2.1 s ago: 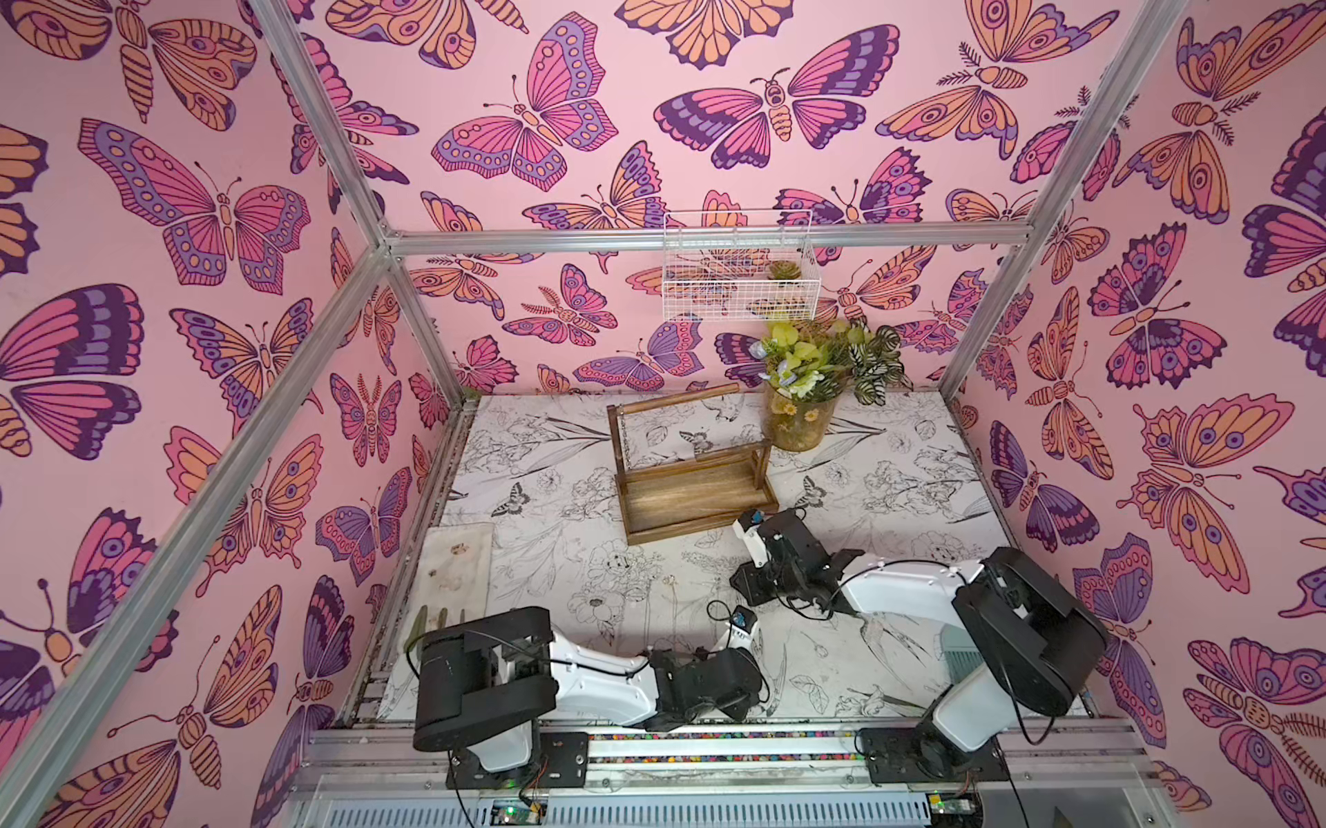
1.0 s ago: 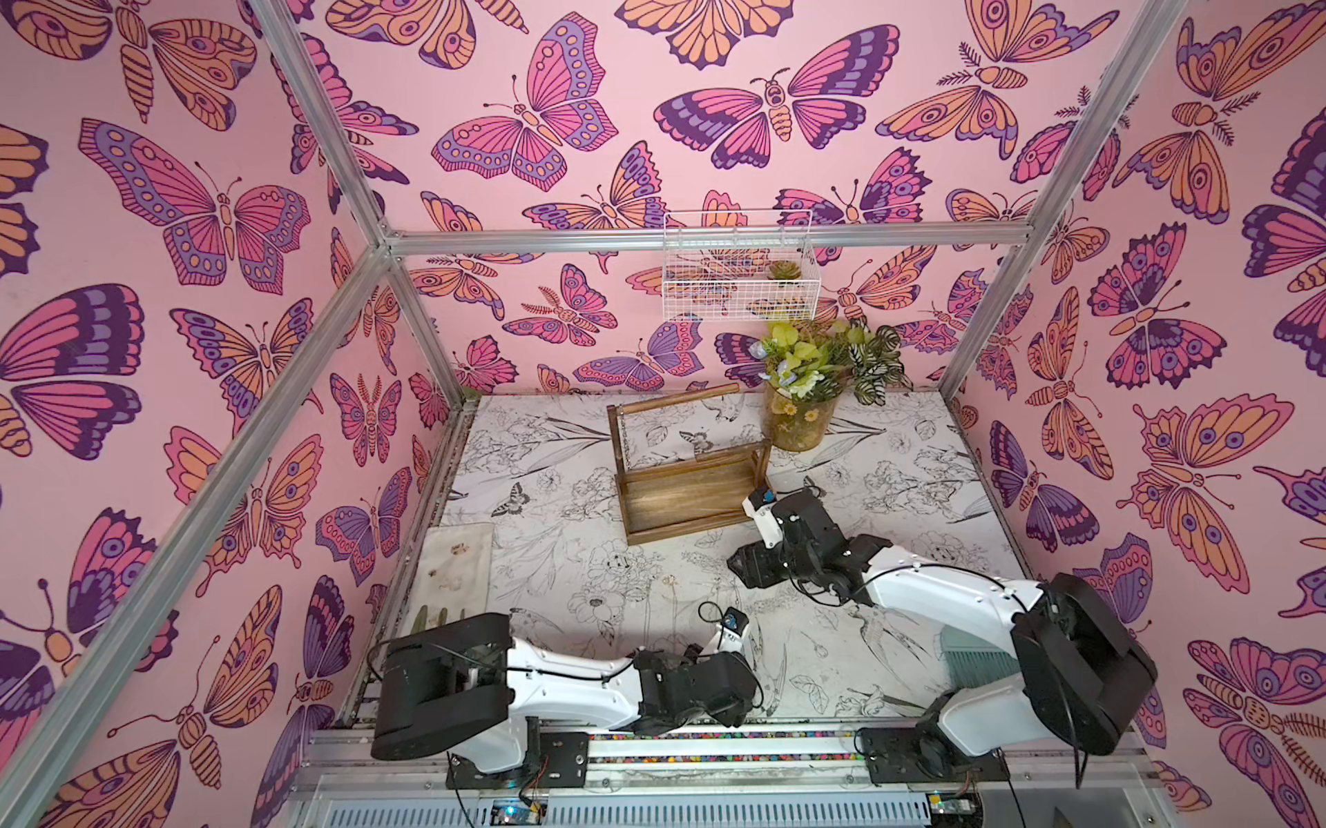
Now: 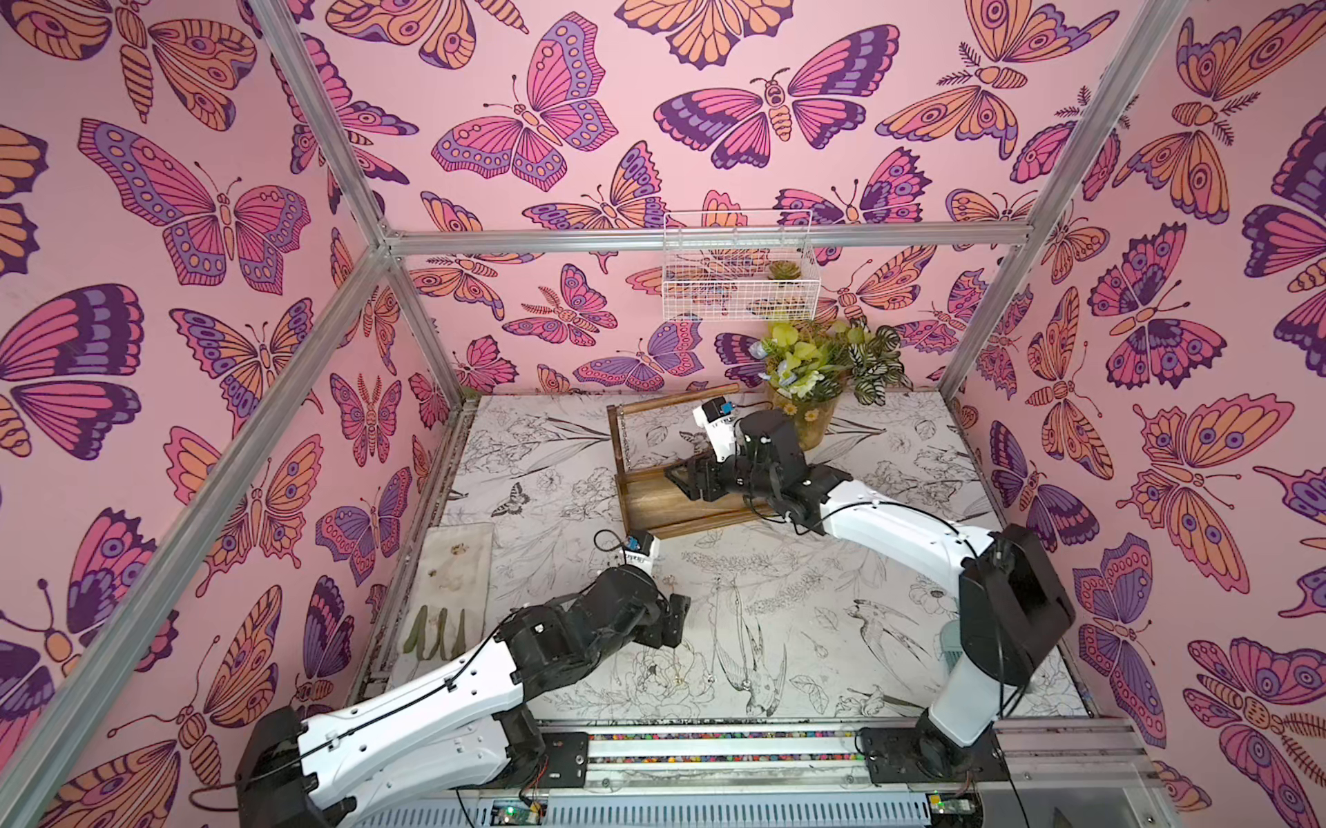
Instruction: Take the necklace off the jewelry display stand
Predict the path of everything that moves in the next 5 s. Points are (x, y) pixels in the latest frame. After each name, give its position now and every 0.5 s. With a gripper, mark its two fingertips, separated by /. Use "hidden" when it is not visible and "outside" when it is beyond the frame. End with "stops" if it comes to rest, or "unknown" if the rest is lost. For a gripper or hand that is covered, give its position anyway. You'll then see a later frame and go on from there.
thin chain necklace: (628, 439) (628, 439) (628, 439) (628, 439) (626, 437) (626, 437) (626, 437) (626, 440) (643, 441) (673, 439) (712, 430)
robot's left gripper: (638, 588)/(688, 601) (607, 593)/(658, 601) (598, 601)/(649, 608) (596, 604)/(647, 611) (595, 605)/(646, 611) (595, 606)/(646, 612) (594, 608)/(645, 614) (591, 612)/(642, 618) (589, 614)/(640, 620) (592, 614)/(644, 621) (610, 607)/(661, 615)
robot's right gripper: (665, 471)/(690, 461) (626, 446)/(647, 436) (614, 438)/(633, 428) (610, 431)/(625, 423) (610, 424)/(616, 421) (614, 421)/(619, 418) (611, 422)/(620, 417) (613, 423)/(614, 423) (634, 429)/(635, 429) (668, 401)/(669, 401) (713, 387)/(714, 386)

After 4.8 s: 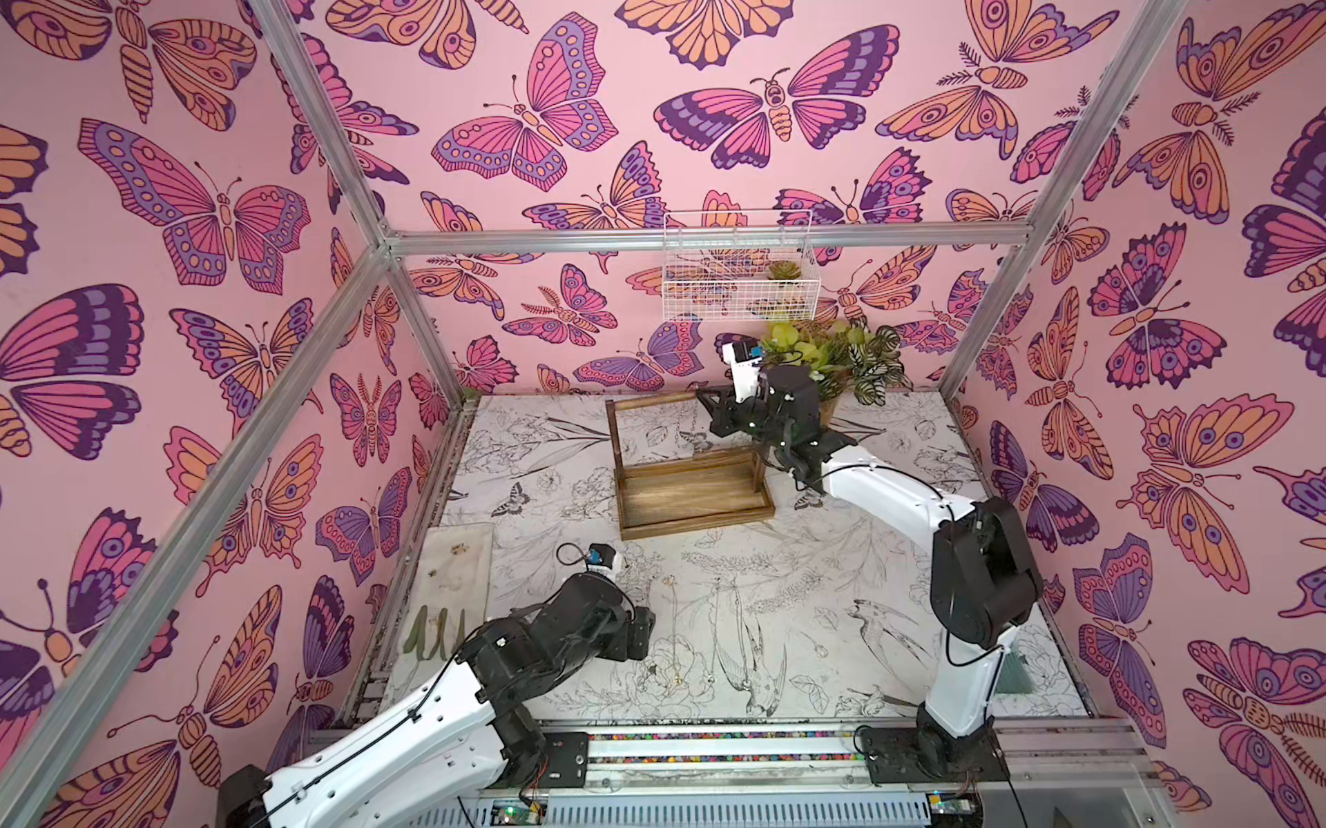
thin chain necklace: (698, 433) (731, 426) (760, 422) (768, 421) (772, 431) (782, 445) (789, 451) stops
robot's left gripper: (602, 611)/(653, 618) (624, 598)/(674, 607) (640, 588)/(689, 598) (661, 564)/(712, 580) (710, 517)/(759, 542) (743, 483)/(788, 515) (772, 464)/(803, 491) (779, 466)/(806, 492) (780, 463)/(807, 489) (793, 463)/(808, 478) (802, 471)/(806, 474)
robot's right gripper: (697, 392)/(698, 391) (735, 383)/(737, 383) (762, 379)/(763, 378) (774, 376)/(775, 375) (787, 384)/(788, 383) (796, 400)/(797, 399) (802, 407)/(803, 406) (806, 402)/(807, 402) stops

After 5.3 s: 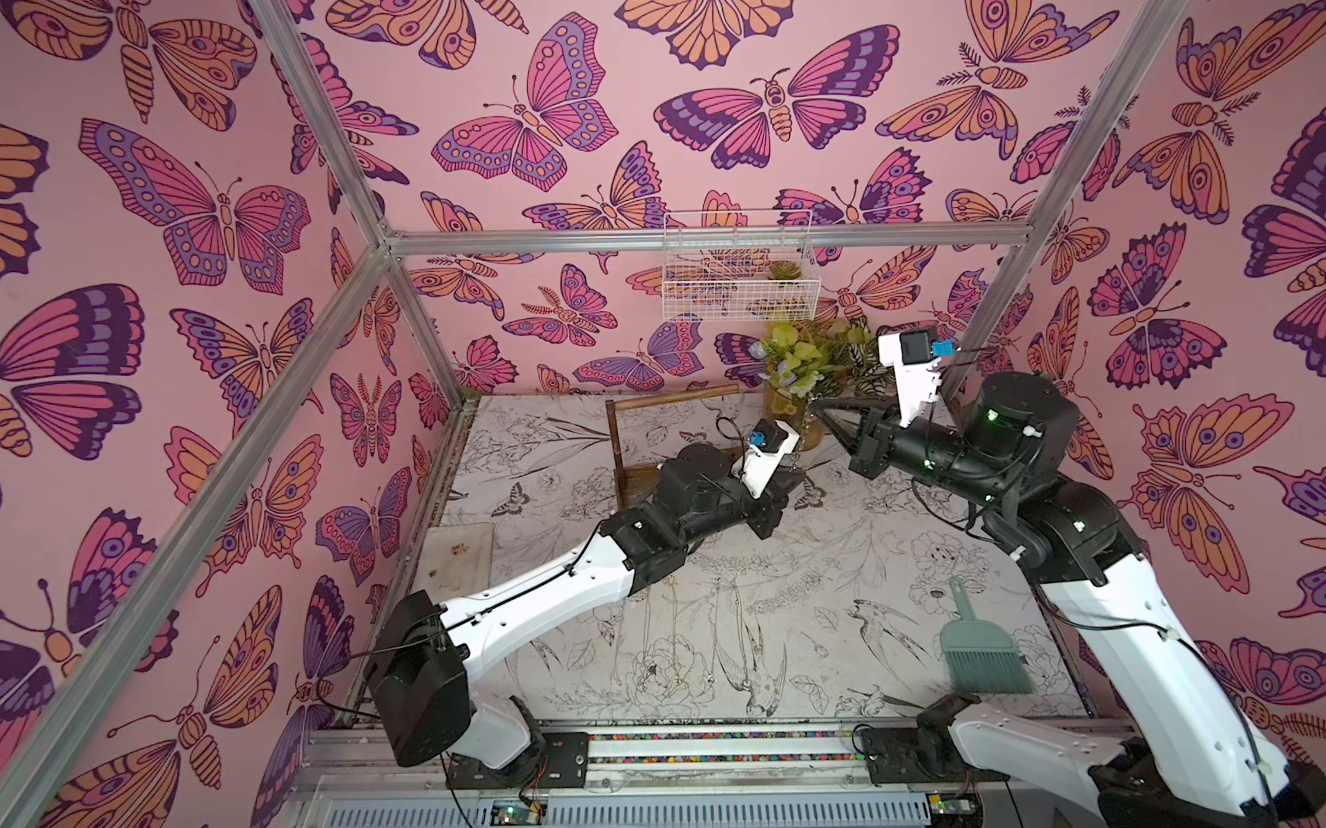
thin chain necklace: (798, 453) (787, 510) (779, 554) (775, 590) (775, 611) (775, 621) stops
robot's left gripper: (803, 475)/(806, 477) (789, 549)/(792, 551) (774, 597)/(776, 599) (776, 627)/(779, 629) (779, 649)/(781, 651) (782, 663)/(785, 664) (785, 672)/(789, 674) (788, 677)/(803, 684) (773, 670)/(805, 686) (714, 583)/(764, 605) (601, 523)/(657, 536)
robot's right gripper: (813, 405)/(814, 404) (792, 464)/(793, 464) (779, 511)/(780, 511) (777, 540)/(778, 539) (773, 561)/(774, 561) (773, 576)/(774, 576) (775, 587)/(776, 587) (771, 591)/(779, 591) (763, 578)/(794, 575) (774, 541)/(818, 531) (823, 515)/(874, 511)

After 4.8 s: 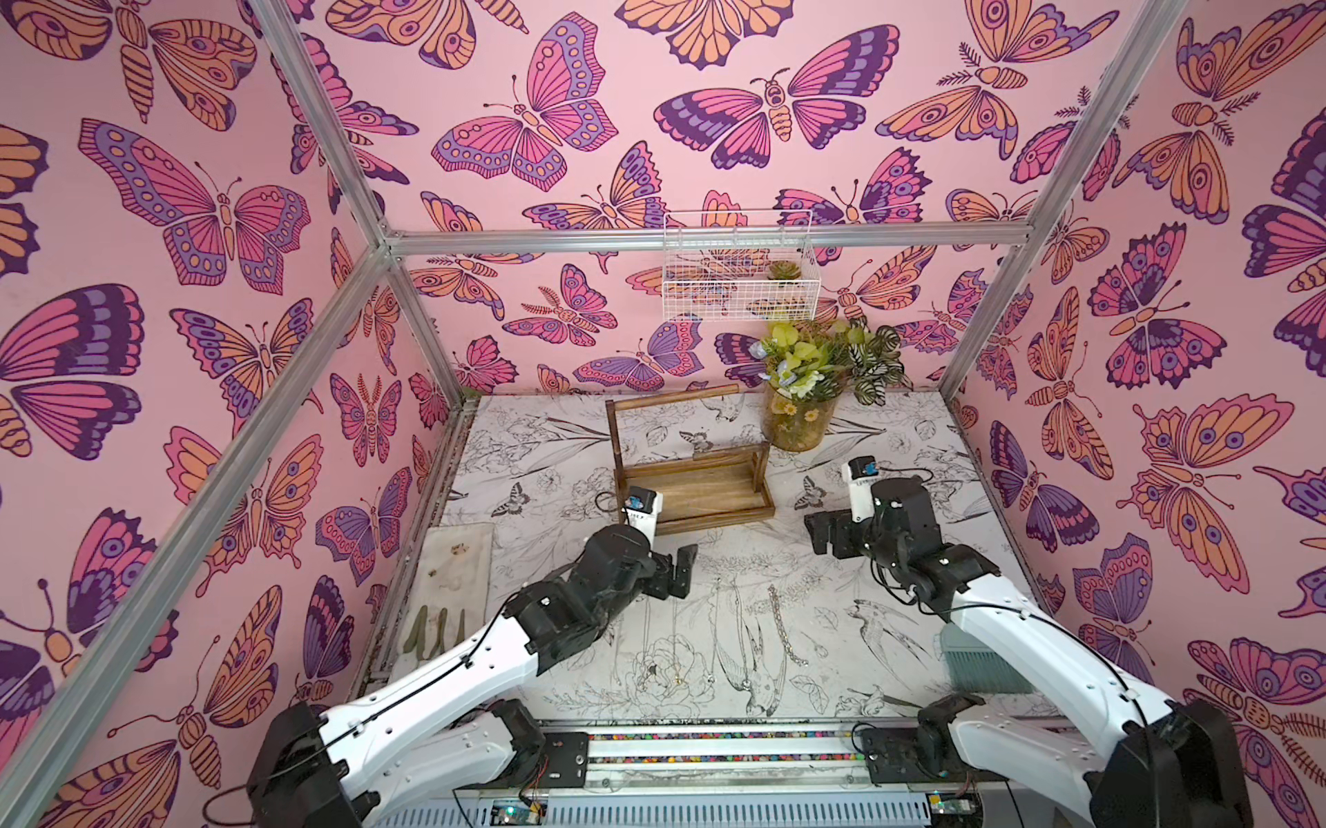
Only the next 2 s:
robot's left gripper: (641, 532)/(696, 548) (555, 519)/(611, 526) (515, 509)/(569, 508) stops
robot's right gripper: (806, 520)/(854, 513) (841, 509)/(894, 506) (853, 514)/(906, 513) (858, 506)/(910, 508) (858, 504)/(910, 506)

